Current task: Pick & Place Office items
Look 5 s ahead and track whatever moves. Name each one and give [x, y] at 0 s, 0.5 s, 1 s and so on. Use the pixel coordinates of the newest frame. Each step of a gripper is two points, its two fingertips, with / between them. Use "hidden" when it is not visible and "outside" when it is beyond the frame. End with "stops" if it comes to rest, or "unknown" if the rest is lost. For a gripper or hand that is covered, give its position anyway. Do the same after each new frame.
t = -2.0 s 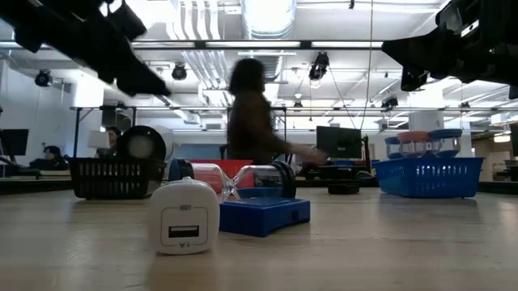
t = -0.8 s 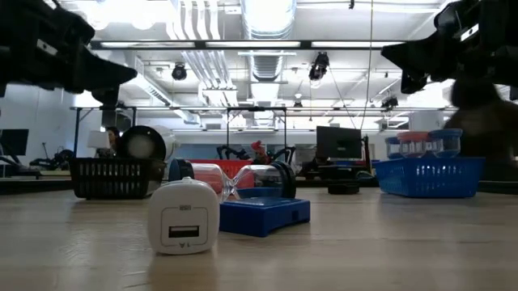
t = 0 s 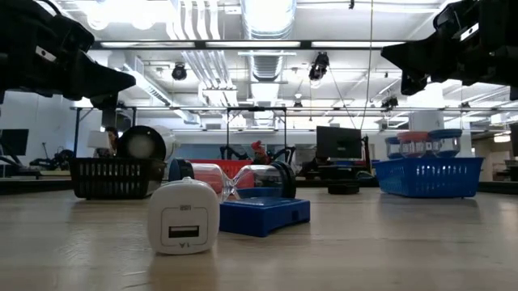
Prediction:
robot's left gripper: [134, 81]/[133, 81] [134, 81]/[133, 81] [133, 86]/[132, 86] [136, 88]/[136, 88] [140, 90]/[138, 88] [139, 89]/[138, 88] [139, 89]/[138, 88] [138, 93]/[137, 92] [138, 94]/[137, 93] [138, 95]/[137, 94] [137, 99]/[136, 98]
robot's right gripper: [381, 51]/[381, 51] [378, 34]/[378, 34] [364, 27]/[364, 27] [363, 15]/[363, 15] [404, 38]/[404, 38] [414, 39]/[414, 39] [370, 42]/[370, 42] [352, 12]/[352, 12] [390, 31]/[380, 42] [509, 59]/[469, 90] outside

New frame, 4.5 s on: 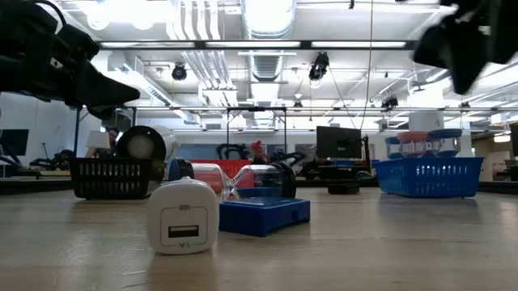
blue rectangular plastic box: [261, 216] [261, 216] [261, 216] [261, 216] [261, 216] [261, 216] [257, 215] [249, 215] [268, 172] [305, 122] [345, 73]
black-capped hourglass with blue sand: [232, 182] [232, 182] [232, 182] [232, 182] [232, 182] [229, 182] [223, 182] [213, 183] [202, 184] stops
robot's left gripper: [138, 95]/[137, 94] [137, 99]/[136, 98] [137, 98]/[136, 97] [136, 102]/[135, 101] [136, 104]/[134, 103] [136, 105]/[134, 104] stops
robot's right gripper: [509, 59]/[469, 90] outside [469, 44]/[426, 85] [325, 59]/[280, 82] [299, 148]/[257, 152] [297, 167]/[255, 167] [299, 209]/[257, 200] [292, 223]/[249, 214] [314, 196]/[284, 198] [320, 17]/[297, 34] [357, 14]/[346, 26]

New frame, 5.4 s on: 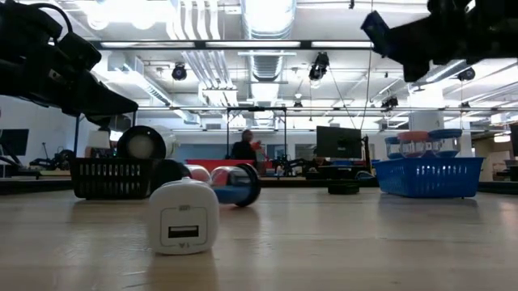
blue rectangular plastic box: [377, 33] [388, 53] [389, 59] [364, 33] [317, 29] [261, 82] [234, 143] hidden hidden hidden hidden
robot's right gripper: [382, 37]/[375, 47] [394, 63]/[388, 71] [394, 63]/[389, 72] [378, 28]/[374, 38] [315, 0]/[314, 11] [266, 85]/[269, 89] [234, 143]/[238, 143] [235, 164]/[238, 163] [233, 163]/[237, 162] [236, 49]/[238, 55] outside

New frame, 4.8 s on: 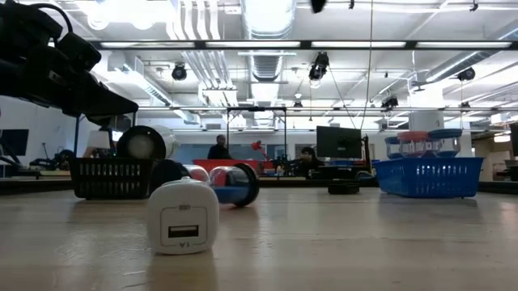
robot's left gripper: [136, 110]/[134, 109] [136, 111]/[134, 110] [136, 111]/[134, 111] [136, 110]/[135, 110] [142, 77]/[141, 76] [146, 52]/[145, 51] [188, 102]/[186, 89] [183, 162]/[192, 151] [177, 184]/[176, 196] [181, 188]/[167, 212] [176, 199]/[172, 212]
robot's right gripper: outside outside [383, 24]/[382, 24] [386, 54]/[385, 54] [386, 54]/[385, 54] [385, 54]/[385, 55] [385, 56]/[385, 56] [385, 57]/[385, 57] [385, 61]/[385, 61] stops

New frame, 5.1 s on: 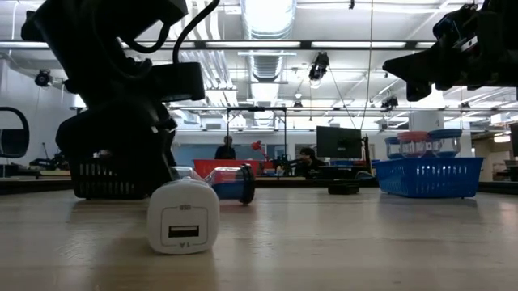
black-capped hourglass with blue sand: [200, 183] [207, 69] [113, 0] [99, 24] [113, 29] [125, 0] hidden [218, 5] [222, 13] [223, 17] [224, 20]
robot's left gripper: [180, 199]/[174, 210] [200, 100]/[190, 97] [132, 22]/[111, 2] [101, 54]/[75, 31] [113, 59]/[91, 34] [135, 1]/outside [173, 10]/outside [211, 31]/[197, 8] [214, 38]/[202, 15] [215, 41]/[203, 19] [216, 46]/[204, 24]
robot's right gripper: [384, 64]/[384, 65] [384, 65]/[383, 65] [383, 64]/[383, 65] [384, 59]/[383, 59] [366, 37]/[366, 37] outside outside outside [251, 8]/[238, 8] [248, 10]/[240, 10] [248, 15]/[241, 16]

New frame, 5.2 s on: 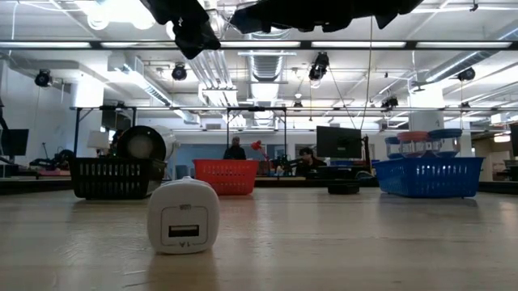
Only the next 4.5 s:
black-capped hourglass with blue sand: [224, 21] [240, 7] [308, 1] hidden [402, 7] [396, 30] [392, 38] [401, 54] [409, 80] [418, 105]
robot's left gripper: [216, 44]/[203, 22] [208, 20]/outside [159, 3]/outside [141, 32]/[141, 31] [140, 65]/[139, 64] stops
robot's right gripper: [249, 13]/[242, 15] outside outside outside outside/[409, 11] [421, 34]/[404, 50] [407, 20]/[400, 36] [406, 37]/[403, 50] [407, 60]/[401, 73] [416, 89]/[409, 96]

